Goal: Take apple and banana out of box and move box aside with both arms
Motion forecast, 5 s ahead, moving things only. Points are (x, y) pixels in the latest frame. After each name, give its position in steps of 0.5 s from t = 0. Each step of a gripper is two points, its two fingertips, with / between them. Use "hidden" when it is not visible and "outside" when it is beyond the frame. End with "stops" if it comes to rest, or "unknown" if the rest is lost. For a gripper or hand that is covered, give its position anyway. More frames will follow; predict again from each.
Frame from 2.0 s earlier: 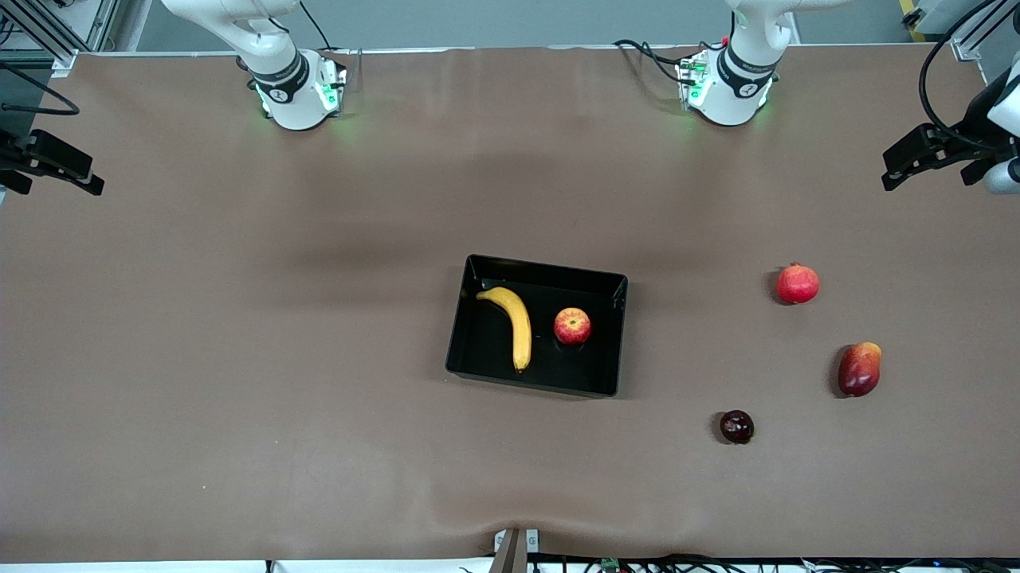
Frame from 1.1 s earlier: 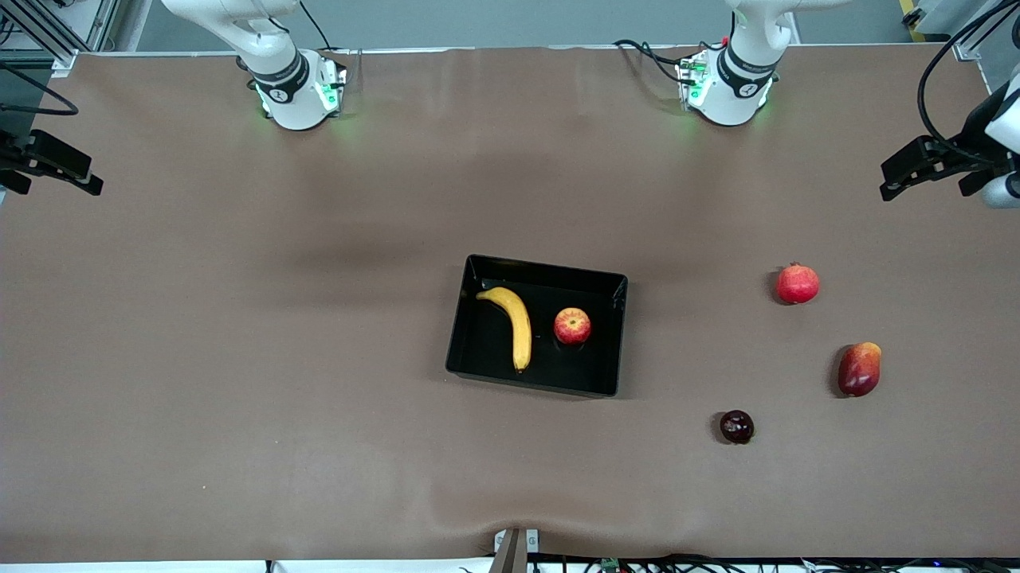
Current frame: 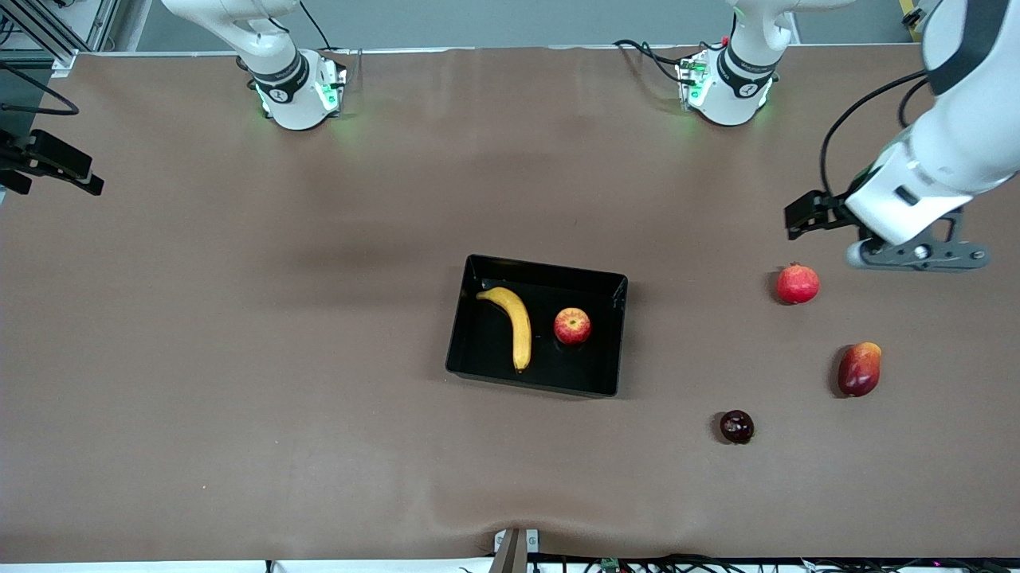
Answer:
red-yellow apple: (572, 326) (572, 326) (572, 326) hidden hidden hidden hidden hidden (624, 333) (713, 344) (779, 349)
robot's left gripper: (792, 235)/(857, 237) (711, 265)/(770, 263) (618, 309)/(667, 294) (574, 330)/(610, 304) (557, 333)/(591, 307) (552, 335)/(586, 310) (552, 332)/(578, 313) (556, 330)/(584, 310) (583, 331)/(615, 310) (700, 345)/(737, 328) (765, 348)/(798, 331)
robot's right gripper: (32, 188)/(99, 189) (32, 188)/(99, 189) (32, 188)/(99, 189) (32, 188)/(99, 189) (34, 189)/(101, 190) (37, 191)/(104, 192) (44, 195)/(110, 195) (86, 213)/(152, 209) (96, 217)/(161, 213) (93, 220)/(159, 216) (100, 236)/(165, 232)

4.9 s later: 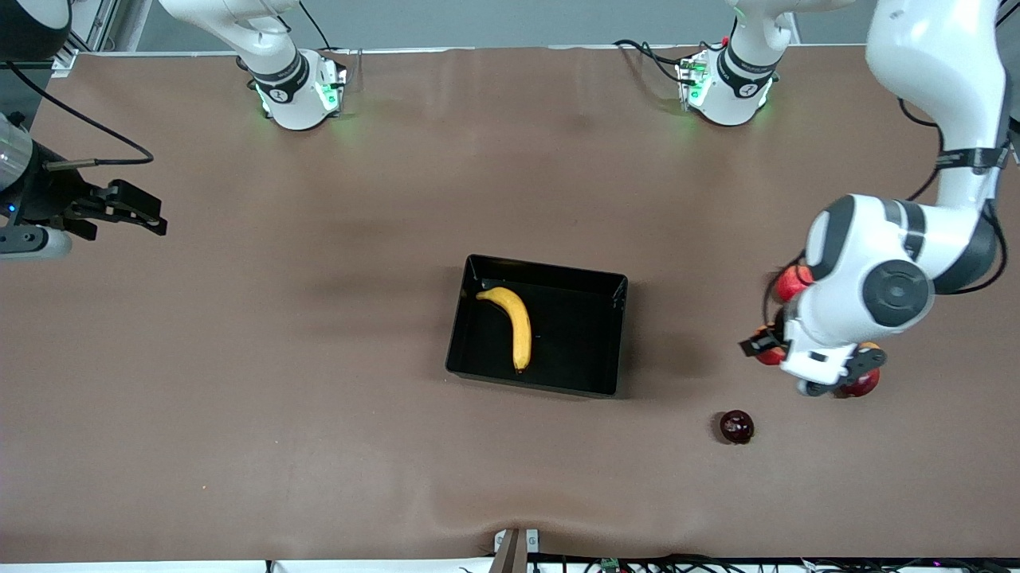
red-yellow apple: (773, 347) (798, 357) (802, 366) stops
robot's left gripper: (749, 345)/(784, 328) (778, 358)/(808, 343) (781, 366)/(811, 353) (777, 369)/(816, 354) (734, 342)/(781, 330) (599, 312)/(644, 306) (529, 318)/(574, 314) (513, 321)/(554, 317) (513, 323)/(541, 319) (518, 323)/(534, 321) (522, 325)/(539, 322)
robot's right gripper: (97, 233)/(162, 229) (107, 244)/(171, 239) (111, 245)/(175, 240) (113, 247)/(177, 242) (113, 248)/(177, 242) (116, 252)/(180, 247) (117, 253)/(180, 247) (117, 253)/(180, 248) (123, 256)/(186, 250) (136, 265)/(198, 258) (181, 276)/(241, 265)

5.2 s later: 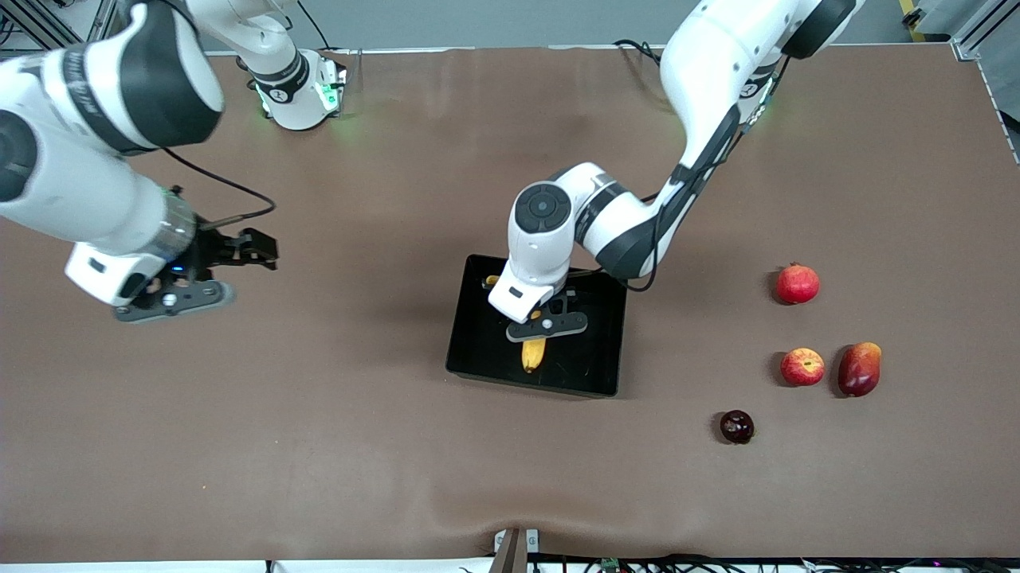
yellow banana: (524, 320) (591, 323) (647, 314) (681, 287) (726, 282) (736, 283) (746, 300) (736, 309) (741, 314) stops
robot's left gripper: (526, 322)/(544, 320) (592, 325)/(611, 321) (649, 316)/(669, 314) (679, 291)/(699, 290) (728, 287)/(748, 287) (738, 288)/(756, 289) (744, 307)/(762, 309) (732, 315)/(748, 318) (739, 320)/(756, 323) (727, 325)/(773, 332) (763, 304)/(823, 303)
robot's right gripper: (213, 277)/(272, 264) (239, 275)/(295, 260) (242, 269)/(299, 253) (307, 292)/(361, 278) (374, 303)/(424, 297) (422, 289)/(469, 285) (441, 298)/(487, 298) (447, 315)/(490, 317) (454, 318)/(476, 319) (466, 320)/(468, 321) (448, 325)/(450, 325)

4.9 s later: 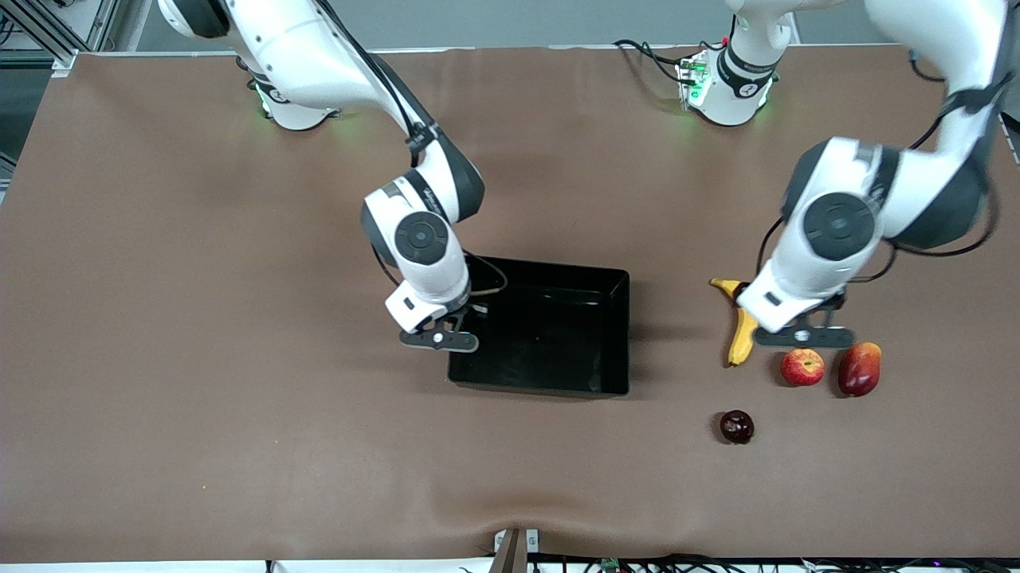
black rectangular box: (540, 325) (488, 334) (338, 340) (235, 338) (192, 342) (190, 349) (199, 355) stops
robot's left gripper: (751, 308)/(808, 309) (797, 303)/(861, 297) (842, 288)/(907, 275) (858, 256)/(925, 243) (881, 248)/(950, 237) (882, 240)/(953, 231) (887, 221)/(961, 212) (888, 202)/(958, 196) stops
robot's right gripper: (457, 324)/(459, 324) (396, 330)/(398, 330) (238, 350)/(241, 350) (132, 336)/(134, 335) (106, 338)/(108, 338) (128, 348)/(130, 348) (134, 357)/(135, 357) (122, 362)/(145, 362) (55, 374)/(103, 369) (92, 324)/(155, 317) (82, 239)/(147, 237)

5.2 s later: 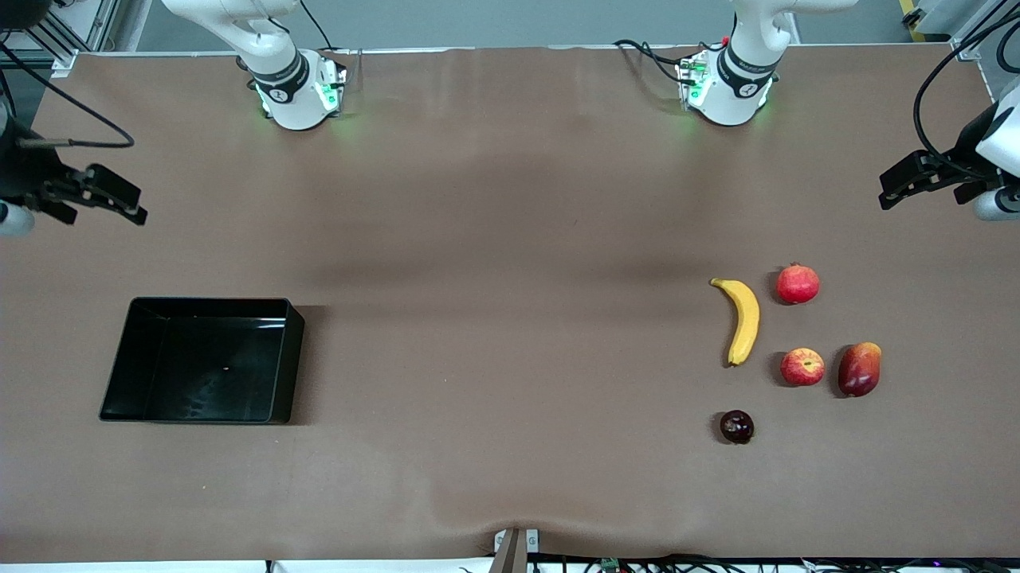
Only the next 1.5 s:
robot's right gripper: (76, 218)/(141, 219) (62, 201)/(125, 205) stops

